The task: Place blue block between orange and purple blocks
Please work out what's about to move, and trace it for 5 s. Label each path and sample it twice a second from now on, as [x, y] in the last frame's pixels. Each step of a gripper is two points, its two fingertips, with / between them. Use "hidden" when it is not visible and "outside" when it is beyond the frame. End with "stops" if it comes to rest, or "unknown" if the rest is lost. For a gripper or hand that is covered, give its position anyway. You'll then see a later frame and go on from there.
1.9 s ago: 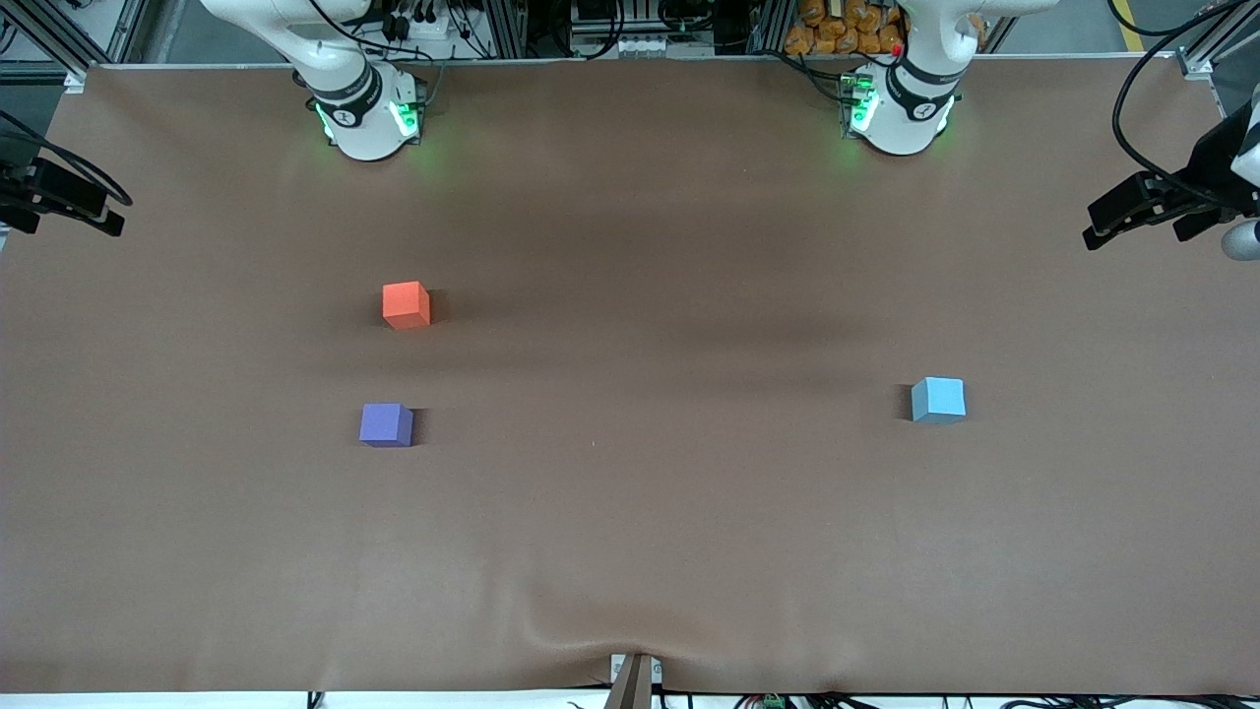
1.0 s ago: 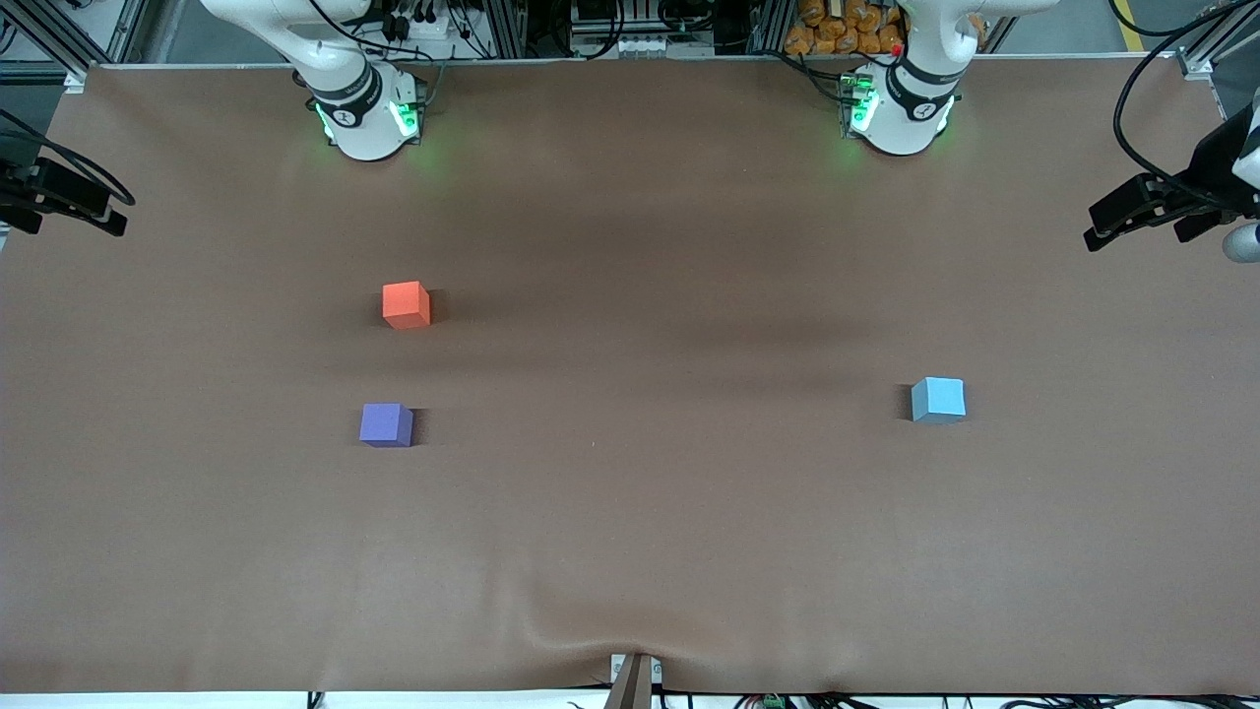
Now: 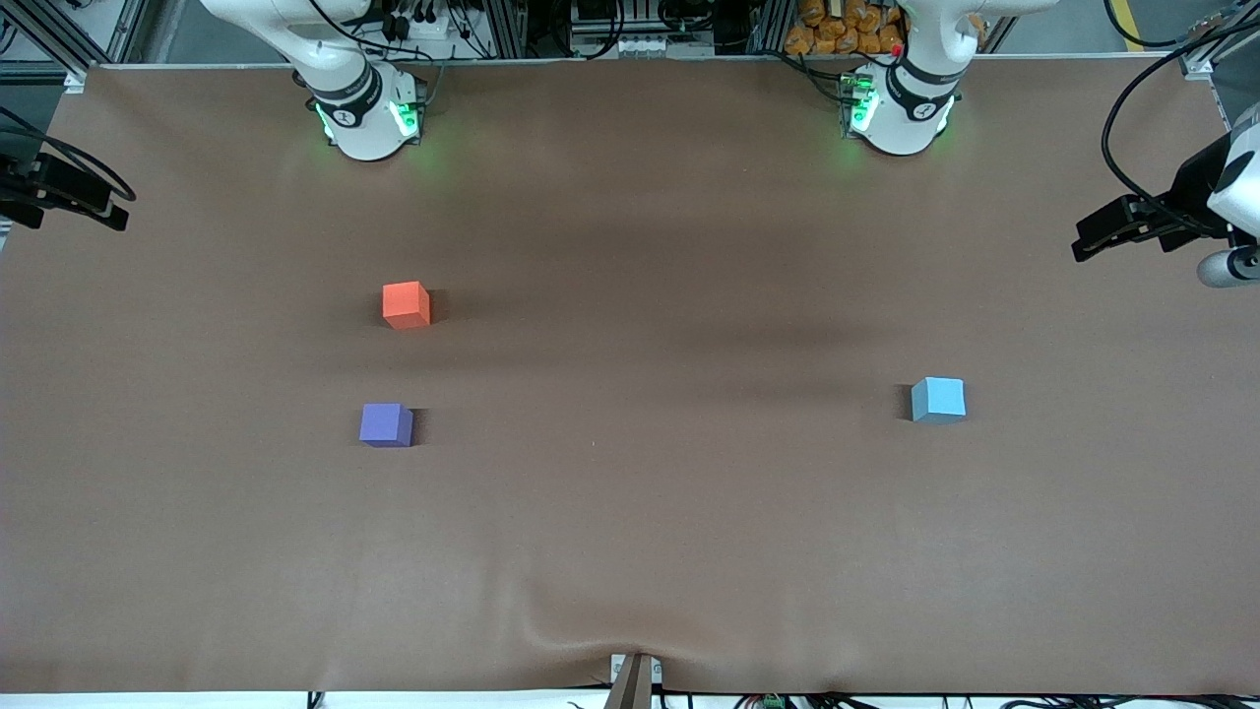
robot's left gripper: [1079, 255]/[1158, 244] [1055, 292]/[1130, 282] [1007, 336]/[1076, 328] [988, 347]/[1055, 340] [986, 349]/[1052, 343] [988, 348]/[1055, 344] [989, 347]/[1056, 344] [981, 347]/[1046, 344] [965, 358]/[1028, 354] [946, 372]/[1005, 370] [931, 381]/[988, 383]
robot's right gripper: [45, 221]/[124, 223] [45, 221]/[124, 223] [41, 226]/[121, 228] [47, 258]/[122, 261] [58, 292]/[129, 300] [83, 289]/[149, 296] [119, 257]/[185, 260] [151, 228]/[218, 227] [92, 240]/[167, 239] [51, 288]/[132, 289] [78, 267]/[156, 268]

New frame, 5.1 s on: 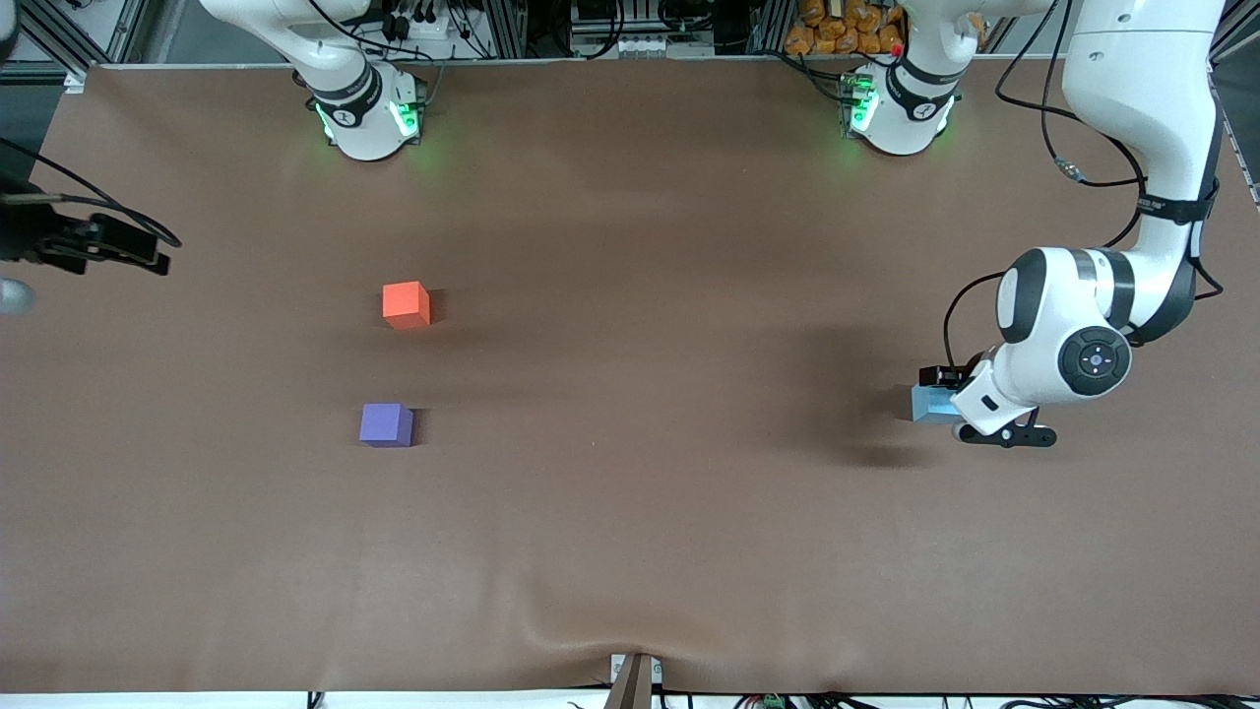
blue block: [939, 400] [939, 400] [937, 401] [896, 417] [843, 431] [748, 410] hidden hidden hidden [602, 351] [602, 351]
robot's left gripper: [931, 381]/[988, 383] [924, 393]/[979, 395] [919, 401]/[962, 403] [903, 421]/[937, 424] [826, 424]/[860, 430] [724, 403]/[758, 405] [634, 362]/[666, 359] [585, 349]/[614, 344] [583, 364]/[632, 353] [725, 400]/[780, 371] [883, 401]/[951, 374]
robot's right gripper: [89, 266]/[165, 267] [135, 266]/[205, 266] [148, 265]/[216, 265] [151, 268]/[220, 268] [155, 276]/[224, 275] [203, 318]/[271, 313] [284, 383]/[343, 377] [368, 390]/[426, 378] [430, 376]/[486, 359] [500, 369]/[554, 350] [566, 357]/[615, 335]

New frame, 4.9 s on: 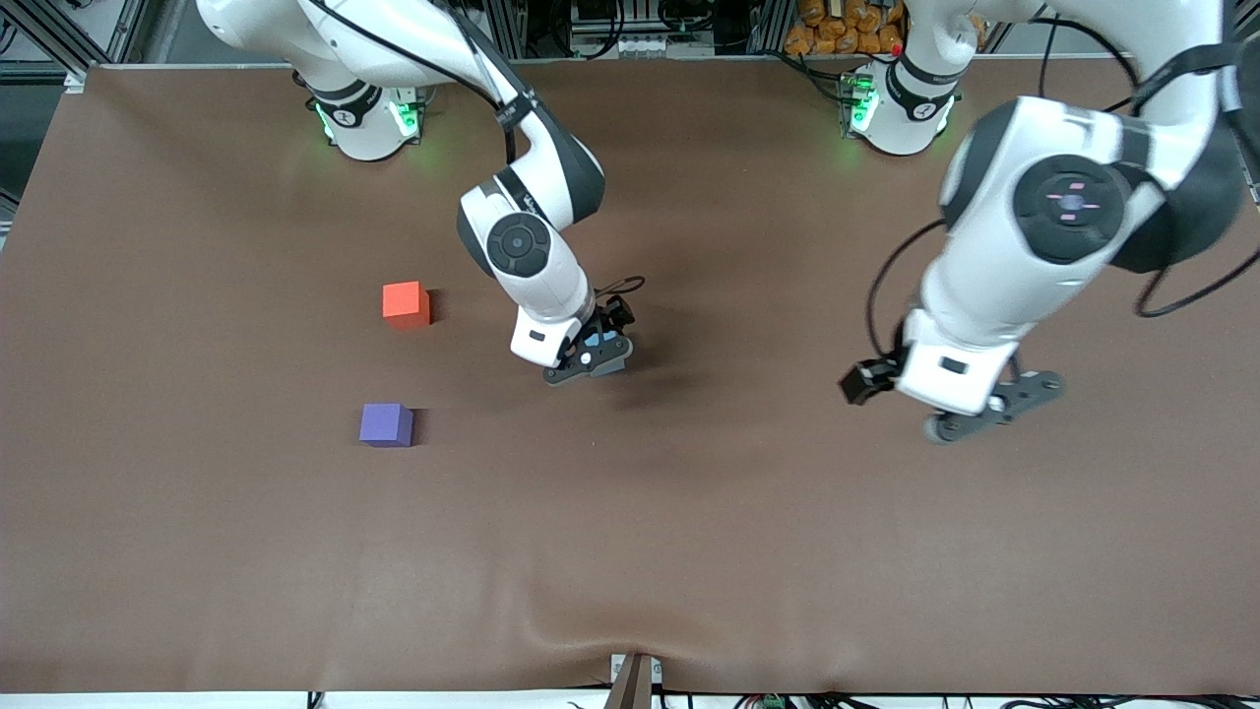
blue block: [602, 351] hidden hidden [472, 376] [428, 361] [387, 353] [394, 361] stops
robot's left gripper: [863, 398]/[929, 370] [1041, 374]/[1119, 353] [1101, 319]/[1176, 302] [1102, 303]/[1180, 288] [1115, 271]/[1194, 259] [1102, 274]/[1181, 263] stops
robot's right gripper: [567, 355]/[617, 333] [581, 359]/[627, 337] [585, 355]/[618, 346] [530, 361]/[561, 357] [398, 360]/[428, 364] [360, 351]/[389, 351] [378, 361]/[405, 361] [374, 363]/[411, 363] [316, 357]/[371, 358] [156, 306]/[224, 310] [81, 250]/[156, 254]

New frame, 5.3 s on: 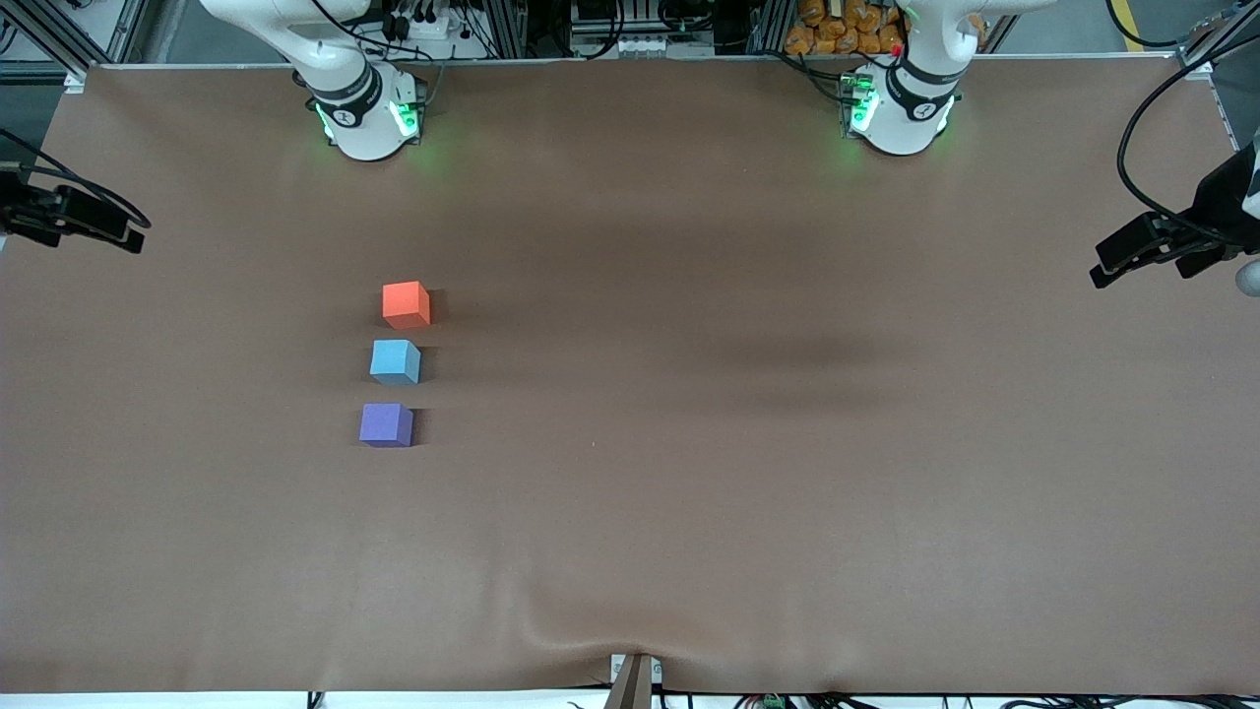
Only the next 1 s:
robot's left gripper: [1098, 282]/[1177, 271] [1089, 266]/[1167, 256] [1069, 245]/[1152, 243]
robot's right gripper: [62, 239]/[138, 244] [25, 247]/[106, 251] [22, 254]/[103, 258]

